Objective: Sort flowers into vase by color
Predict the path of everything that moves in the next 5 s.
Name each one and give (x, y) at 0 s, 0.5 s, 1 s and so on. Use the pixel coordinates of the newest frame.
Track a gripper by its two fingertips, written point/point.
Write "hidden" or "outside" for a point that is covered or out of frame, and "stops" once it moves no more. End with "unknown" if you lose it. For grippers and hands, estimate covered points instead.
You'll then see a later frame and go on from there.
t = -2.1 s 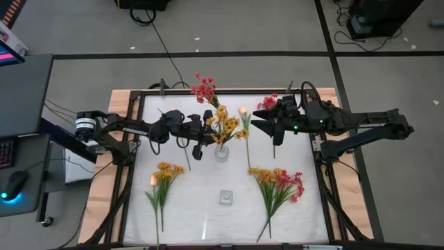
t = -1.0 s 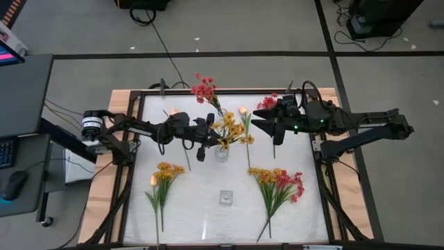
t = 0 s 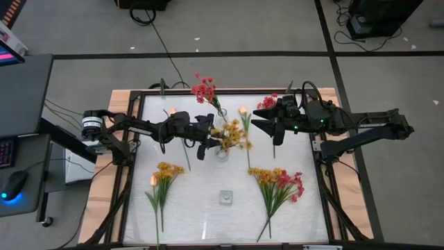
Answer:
robot's left gripper: (228, 138)/(227, 142) (226, 134)/(224, 141) (222, 127)/(219, 133) (210, 127)/(208, 133) (197, 130)/(197, 135) (185, 136)/(187, 140) (180, 150)/(185, 150) (187, 145)/(193, 142) (181, 151)/(187, 148) (158, 169)/(167, 169) (142, 192)/(151, 193)
robot's right gripper: (252, 121)/(254, 112) (252, 121)/(254, 112) (252, 121)/(254, 112) (252, 122)/(254, 112) (252, 117)/(256, 107) stops

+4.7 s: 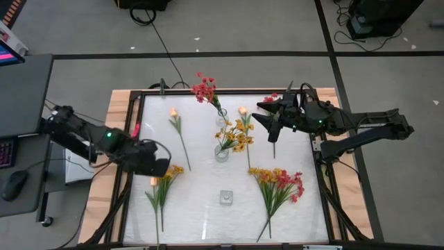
robot's left gripper: (156, 176)/(163, 177) (143, 201)/(152, 202) (147, 206)/(156, 207) (151, 209)/(161, 210) (145, 211)/(155, 213) (151, 214)/(160, 215) (153, 212)/(161, 213) (156, 213)/(160, 213) (157, 213)/(158, 213) (156, 214)/(156, 214) (154, 211)/(154, 211)

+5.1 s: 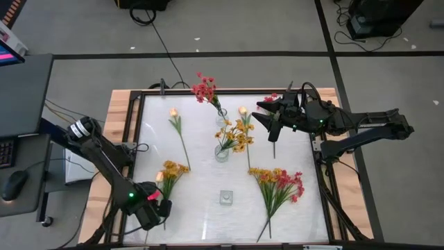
peach tulip: (155, 201) (155, 199) (161, 184) (168, 155) (176, 138) (190, 136) (211, 147) (225, 158) (230, 160) (233, 166) (235, 169)
yellow flower bunch: (171, 181) (171, 181) (177, 171) stops
robot's left gripper: (153, 210)/(153, 210) (153, 210)/(153, 210) (160, 193)/(160, 193) (168, 160)/(168, 160) (177, 146)/(177, 147) (191, 143)/(191, 143) (212, 157)/(212, 157) (224, 167)/(224, 167) (229, 172)/(229, 172) (233, 176)/(233, 176) (235, 178)/(234, 178)

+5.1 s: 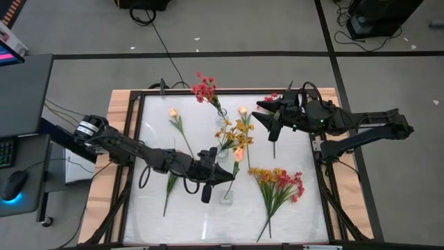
robot's left gripper: (235, 177)/(235, 177) (236, 172)/(236, 172) (235, 174)/(235, 174) (234, 178)/(234, 178) (232, 179)/(232, 181) (229, 179)/(229, 184) (222, 178)/(222, 185) (205, 176)/(205, 182) (190, 170)/(192, 175) (172, 158)/(176, 163) (165, 158)/(170, 158)

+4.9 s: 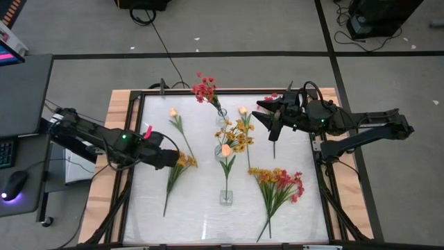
yellow flower bunch: (177, 171) (177, 171) (177, 171) (177, 171) (177, 171) (177, 171) (178, 171) (178, 171) (178, 172) (178, 171) (181, 159)
robot's left gripper: (165, 157)/(170, 158) (161, 161)/(166, 162) (159, 163)/(164, 164) (159, 163)/(165, 165) (161, 169)/(173, 173) (167, 175)/(179, 180) (170, 178)/(180, 182) (173, 179)/(177, 180) (175, 179)/(175, 180) (174, 180)/(175, 180) (178, 167)/(179, 168)

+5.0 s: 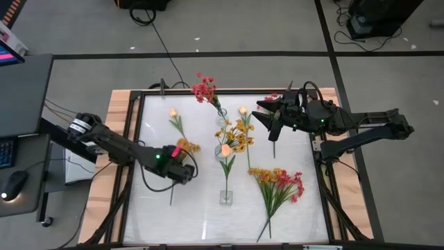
yellow flower bunch: (181, 159) (182, 142) (188, 123) (202, 113) (206, 109) (213, 110) (219, 112) (224, 115) (227, 118) (228, 120) (228, 122)
robot's left gripper: (178, 167)/(179, 168) (180, 152)/(180, 152) (187, 134)/(188, 134) (198, 123)/(198, 123) (204, 118)/(204, 118) (208, 115)/(208, 116) (218, 121)/(219, 121) (222, 123)/(222, 123) (225, 128)/(225, 128) (223, 129)/(223, 130) (222, 131)/(222, 131)

